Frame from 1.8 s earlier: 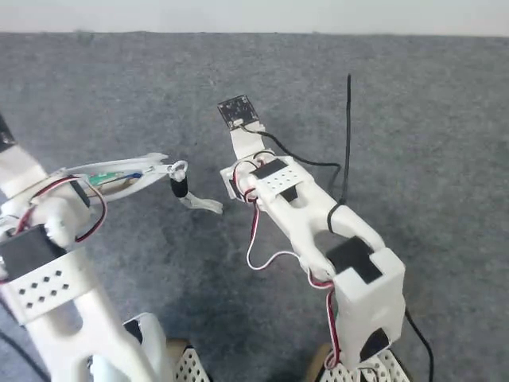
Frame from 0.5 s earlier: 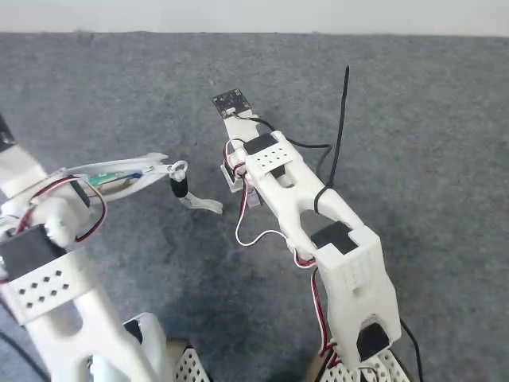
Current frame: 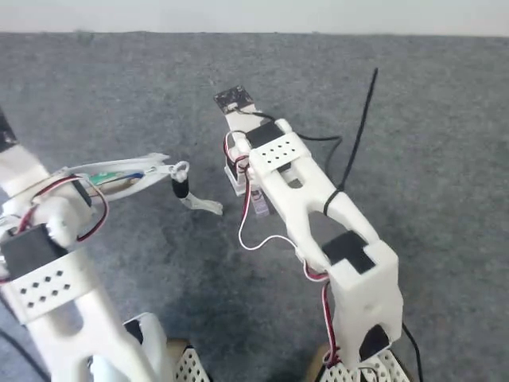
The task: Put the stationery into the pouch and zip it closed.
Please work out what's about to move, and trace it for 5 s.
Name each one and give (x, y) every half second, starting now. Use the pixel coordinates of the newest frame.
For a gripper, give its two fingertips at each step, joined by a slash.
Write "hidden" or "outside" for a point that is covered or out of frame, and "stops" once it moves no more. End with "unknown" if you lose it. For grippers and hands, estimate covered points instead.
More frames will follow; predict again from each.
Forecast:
translucent white zip pouch: (115, 177) (154, 171) (166, 175) (171, 176) stops
lilac rectangular eraser: (257, 197) (263, 191) (277, 198) (273, 212) (261, 215) (246, 201) (234, 184) (223, 162) (202, 162) (185, 162) (181, 161)
green glue stick: (104, 177) (132, 169) (142, 169) stops
blue pen: (122, 178) (157, 171) (169, 174) (173, 175) stops
cream pen: (112, 187) (150, 177) (161, 179) (165, 180) stops
left gripper: (80, 182)/(85, 185) (111, 173)/(117, 175) (122, 171)/(128, 173) (126, 170)/(132, 173) stops
right gripper: (246, 185)/(260, 179) (251, 178)/(267, 172) (266, 186)/(283, 179) (260, 198)/(279, 189) (245, 197)/(267, 187) (233, 179)/(257, 171) (223, 162)/(248, 155) (214, 142)/(239, 134) (193, 143)/(217, 135) (175, 144)/(199, 135) (171, 144)/(194, 134)

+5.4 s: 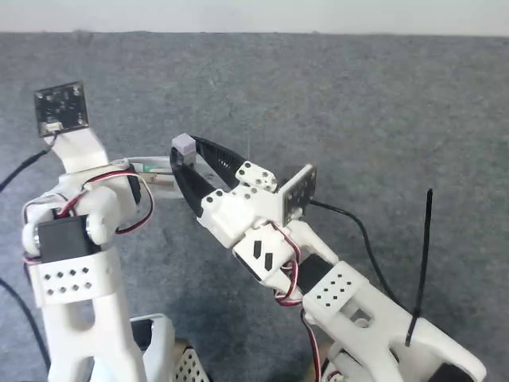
translucent white zip pouch: (171, 176) (171, 176) (171, 177) (171, 178) (171, 178) (170, 177) (169, 176) (167, 174) (163, 174) (154, 174) (151, 174)
lilac rectangular eraser: (185, 162) (181, 163) (178, 177) (177, 176) (175, 177) (171, 179) (167, 181) (162, 183) (152, 181) (141, 178) (139, 178)
blue pen: (173, 175) (173, 175) (173, 178) (173, 178) (173, 178) hidden hidden hidden hidden (155, 174) (155, 174)
cream pen: (165, 180) (165, 180) (165, 180) (165, 180) (165, 180) (166, 179) (166, 179) (167, 178) (162, 178) (154, 178) (151, 179)
left gripper: (127, 170)/(133, 173) (127, 170)/(133, 173) (129, 170)/(134, 173) (128, 170)/(133, 173) (127, 170)/(132, 173) (127, 170)/(132, 173) (127, 170)/(133, 173) (128, 170)/(134, 173) (120, 171)/(125, 173) (109, 170)/(115, 173) (107, 171)/(112, 174)
right gripper: (173, 149)/(193, 137) (167, 153)/(185, 139) (158, 172)/(175, 156) (157, 173)/(172, 157) (156, 176)/(171, 160) (161, 180)/(178, 159) (167, 183)/(187, 158) (173, 187)/(196, 156) (191, 194)/(217, 164) (199, 207)/(223, 179) (199, 205)/(222, 179)

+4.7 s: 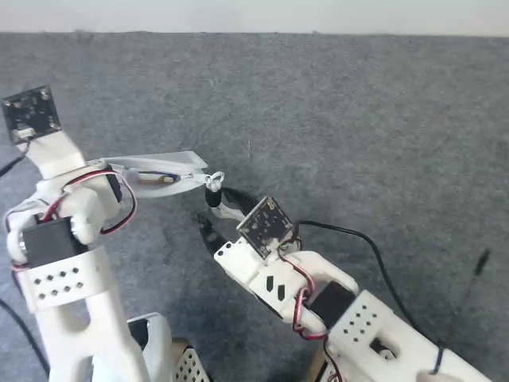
translucent white zip pouch: (151, 174) (151, 174) (151, 174) (151, 174) (151, 174) (159, 172) (195, 171) (236, 181) (250, 187) (268, 173) (278, 165)
lilac rectangular eraser: (138, 177) (139, 179) (139, 179) (139, 179) (139, 179) (140, 179) hidden hidden (231, 177) hidden hidden
blue pen: (155, 174) (155, 175) (155, 175) (155, 175) (155, 175) (163, 174) (173, 171) hidden (243, 169) hidden hidden
cream pen: (151, 178) (151, 180) (151, 180) (151, 180) (151, 180) (158, 179) (168, 177) hidden (229, 172) hidden hidden
left gripper: (106, 169)/(111, 172) (107, 173)/(113, 175) (107, 173)/(113, 175) (107, 173)/(113, 175) (107, 173)/(113, 175) (127, 163)/(134, 166) (193, 158)/(199, 162) (230, 173)/(234, 175) (210, 177)/(220, 188) (221, 180)/(243, 211) (232, 180)/(259, 223)
right gripper: (198, 214)/(220, 187) (199, 200)/(224, 174) (199, 200)/(224, 174) (200, 193)/(224, 169) (202, 197)/(220, 183) (204, 226)/(217, 212) (200, 257)/(212, 240) (202, 250)/(215, 233) (218, 233)/(233, 217) (247, 210)/(264, 194) (265, 197)/(283, 180)

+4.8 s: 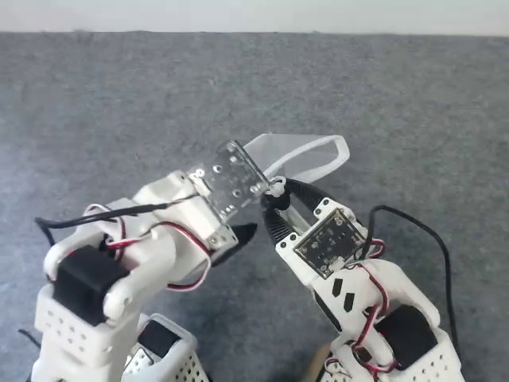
translucent white zip pouch: (278, 165) (277, 165) (276, 166) (275, 166) (270, 160) (256, 169) (248, 175) (247, 175) (247, 172) (252, 165) (282, 161)
green glue stick: hidden hidden hidden hidden hidden hidden (211, 185) (211, 185) (213, 183) (215, 182) (233, 183)
blue pen: hidden hidden hidden hidden hidden hidden (231, 173) (230, 173) (233, 171) (236, 169) (266, 159)
left gripper: (228, 181)/(258, 224) (238, 179)/(262, 220) (248, 176)/(267, 216) (258, 174)/(271, 212) (256, 174)/(262, 186) (242, 187)/(250, 196) (234, 195)/(243, 202) (234, 195)/(243, 202) (237, 196)/(244, 203) (237, 197)/(242, 203) (235, 201)/(239, 205)
right gripper: (265, 197)/(282, 180) (265, 197)/(283, 181) (265, 198)/(283, 181) (265, 199)/(284, 182) (266, 192)/(285, 177) (268, 179)/(284, 165) (272, 167)/(286, 154) (282, 157)/(295, 144) (308, 143)/(322, 131) (317, 124)/(330, 113) (347, 111)/(359, 102)

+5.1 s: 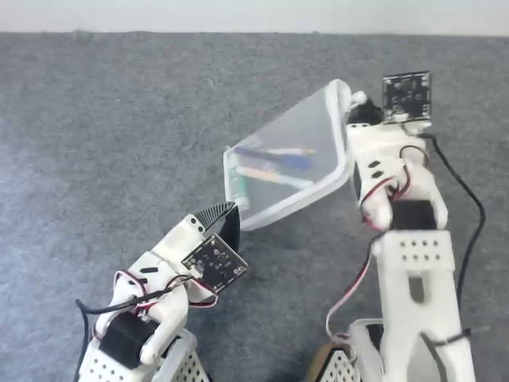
translucent white zip pouch: (289, 161) (267, 168) (272, 180) (254, 167) (242, 164) (237, 166) stops
left gripper: (235, 202)/(238, 205) (227, 192)/(270, 219) (227, 182)/(272, 215) (229, 179)/(251, 193) (227, 180)/(237, 188) (223, 183)/(232, 191) stops
right gripper: (354, 109)/(367, 100) (279, 159)/(289, 146) (263, 175)/(271, 164) (279, 174)/(288, 162) (297, 162)/(309, 148) (315, 139)/(329, 124) (299, 150)/(318, 131) (263, 189)/(295, 154) (264, 177)/(289, 149) (264, 164)/(282, 145) (259, 161)/(276, 143)

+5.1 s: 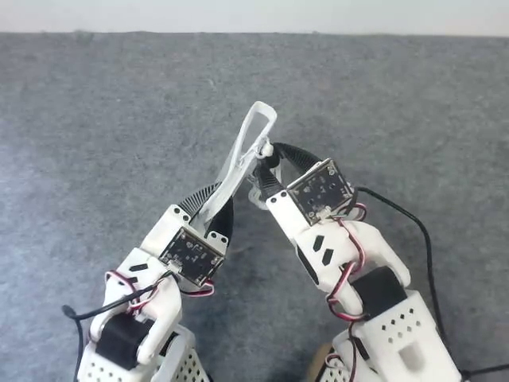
translucent white zip pouch: (236, 165) (238, 163) (239, 163) (238, 162) (238, 162) (253, 188) (252, 252) (251, 267) stops
green glue stick: hidden hidden hidden hidden hidden (220, 191) (222, 205) stops
left gripper: (223, 183)/(231, 191) (225, 183)/(234, 191) (225, 183)/(234, 191) (224, 183)/(232, 191) (224, 183)/(232, 191) (210, 192)/(258, 216) (173, 183)/(237, 204) (134, 179)/(153, 183) (129, 187)/(134, 188) (140, 196)/(145, 196) (145, 201)/(150, 202)
right gripper: (258, 161)/(275, 143) (274, 139)/(289, 123) (305, 104)/(320, 94) (331, 100)/(340, 96) (335, 112)/(342, 109) (337, 114)/(344, 112) (341, 116)/(347, 115) (341, 122)/(347, 121) (343, 127)/(350, 126) (354, 150)/(359, 149) (354, 176)/(359, 176)

